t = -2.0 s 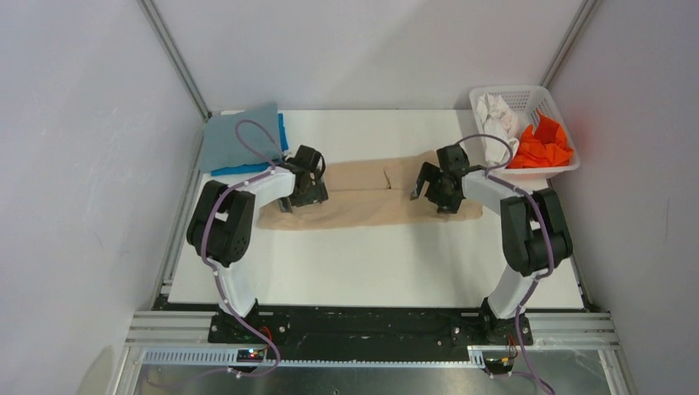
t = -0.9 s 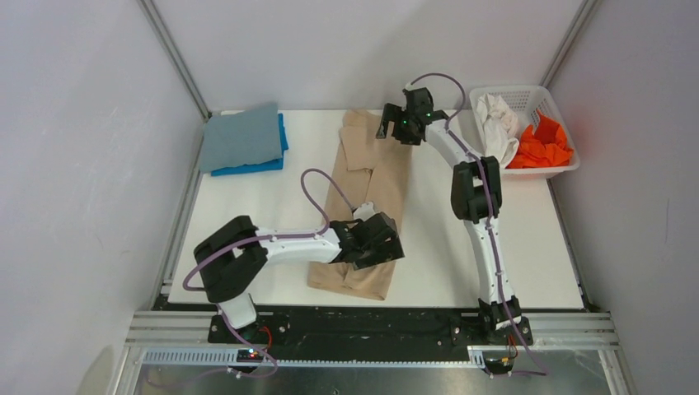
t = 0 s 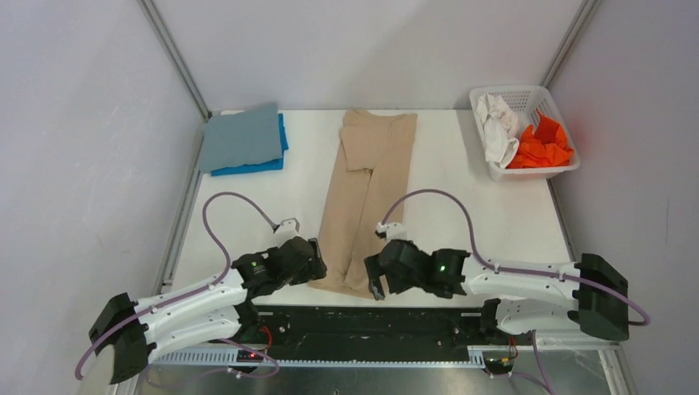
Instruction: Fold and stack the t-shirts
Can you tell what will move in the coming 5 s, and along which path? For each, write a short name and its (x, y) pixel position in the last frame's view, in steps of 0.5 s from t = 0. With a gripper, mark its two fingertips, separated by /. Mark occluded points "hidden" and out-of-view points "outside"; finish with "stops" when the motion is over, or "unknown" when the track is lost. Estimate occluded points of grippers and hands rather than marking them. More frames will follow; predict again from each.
tan t-shirt: (367, 204) (367, 204) (369, 205) (374, 210) (380, 189) (378, 183) (379, 181) (379, 181) (378, 174) (377, 166) (378, 166)
robot's left gripper: (298, 273)/(324, 267) (311, 278)/(323, 275) (321, 280)/(321, 280) (323, 282)/(323, 282) (341, 222)/(341, 222) (349, 186)/(349, 186) (351, 178)/(353, 178) (325, 180)/(350, 172) (296, 230)/(323, 220) (302, 227)/(328, 217) (323, 216)/(344, 208)
robot's right gripper: (371, 287)/(397, 275) (372, 294)/(390, 290) (388, 300)/(388, 300) (386, 305)/(386, 305) (400, 247)/(400, 247) (405, 206)/(405, 206) (407, 194)/(408, 194) (394, 185)/(420, 187) (363, 209)/(388, 208) (371, 155)/(396, 155) (388, 200)/(414, 202)

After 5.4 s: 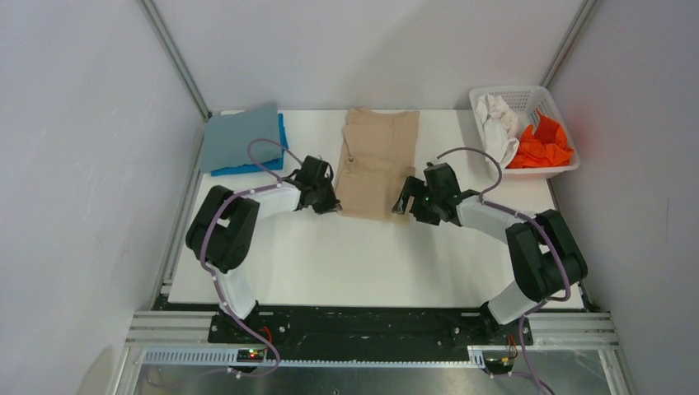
tan t-shirt: (378, 165) (378, 165) (371, 192) (372, 232) (371, 225) (369, 213) (368, 209) (367, 203) stops
robot's left gripper: (340, 209)/(340, 208) (341, 210)/(341, 210) (333, 247)/(333, 247) (338, 280)/(338, 280) (328, 245)/(328, 245) (320, 207)/(320, 207) (328, 187)/(328, 187) (334, 168)/(334, 168) (326, 167)/(346, 161) (330, 161)/(356, 155) (343, 170)/(367, 162)
robot's right gripper: (393, 210)/(416, 218) (398, 217)/(405, 220) (400, 250)/(400, 250) (404, 295)/(404, 295) (412, 256)/(412, 256) (407, 218)/(407, 218) (410, 203)/(410, 203) (410, 182)/(410, 182) (410, 166)/(419, 177) (391, 161)/(410, 172) (387, 159)/(403, 173)

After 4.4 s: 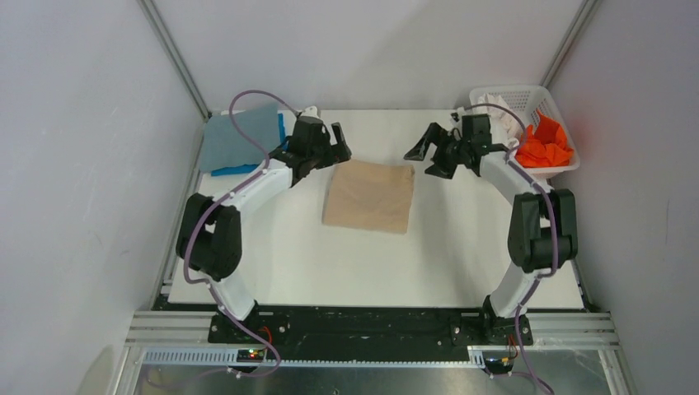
tan t-shirt: (369, 197) (369, 197) (373, 201) (374, 206) (376, 207) stops
robot's left gripper: (323, 160)/(350, 153) (343, 167)/(368, 160) (341, 178)/(363, 167) (324, 172)/(350, 163) (334, 224)/(361, 218) (333, 226)/(359, 219) (348, 200)/(375, 194) (343, 221)/(370, 215) (323, 196)/(351, 191) (331, 204)/(355, 201) (362, 202)/(362, 202)
robot's right gripper: (405, 157)/(424, 171) (384, 160)/(401, 173) (387, 158)/(403, 174) (390, 165)/(412, 178) (382, 214)/(400, 228) (398, 209)/(416, 222) (404, 212)/(425, 220) (418, 215)/(441, 224) (423, 217)/(446, 225) stops

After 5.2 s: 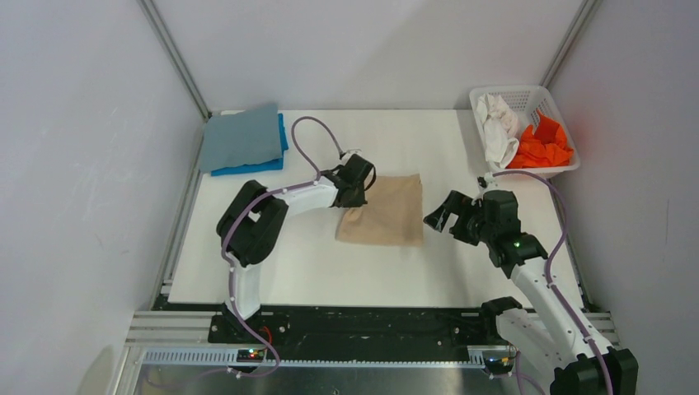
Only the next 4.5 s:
tan t-shirt: (381, 210) (331, 178) (292, 139) (275, 123) (267, 120) (259, 121) (250, 131) (242, 136) stops
robot's left gripper: (356, 202)/(356, 202) (311, 159)/(311, 159) (278, 117)/(278, 117) (266, 100)/(266, 100) (256, 81)/(256, 81) (241, 91)/(241, 91) (222, 111)/(230, 111) (203, 127)/(232, 120) (260, 147)/(291, 138) (271, 231)/(300, 224)
robot's right gripper: (426, 219)/(449, 228) (422, 221)/(444, 228) (417, 220)/(438, 227) (416, 220)/(438, 228) (417, 220)/(439, 228) (420, 220)/(443, 228) (422, 221)/(446, 230) (425, 223)/(449, 232) (430, 231)/(455, 240) (439, 240)/(465, 250)

